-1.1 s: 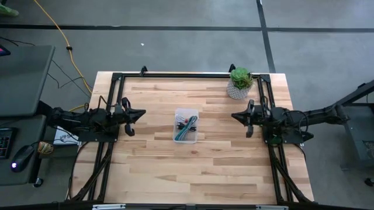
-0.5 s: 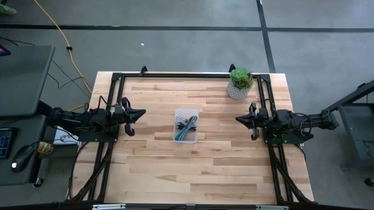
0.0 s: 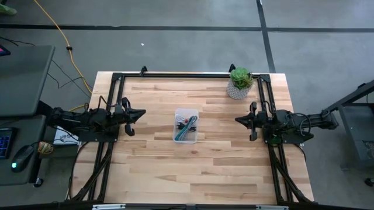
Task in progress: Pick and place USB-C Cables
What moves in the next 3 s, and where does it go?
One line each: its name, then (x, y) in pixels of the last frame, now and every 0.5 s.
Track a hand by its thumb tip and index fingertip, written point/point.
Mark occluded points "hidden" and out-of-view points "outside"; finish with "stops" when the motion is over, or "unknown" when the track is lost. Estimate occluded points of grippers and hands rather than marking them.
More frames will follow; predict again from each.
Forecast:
human hand: outside outside outside outside (0, 194)/(4, 185) (3, 181)/(10, 171) (7, 160)/(20, 149)

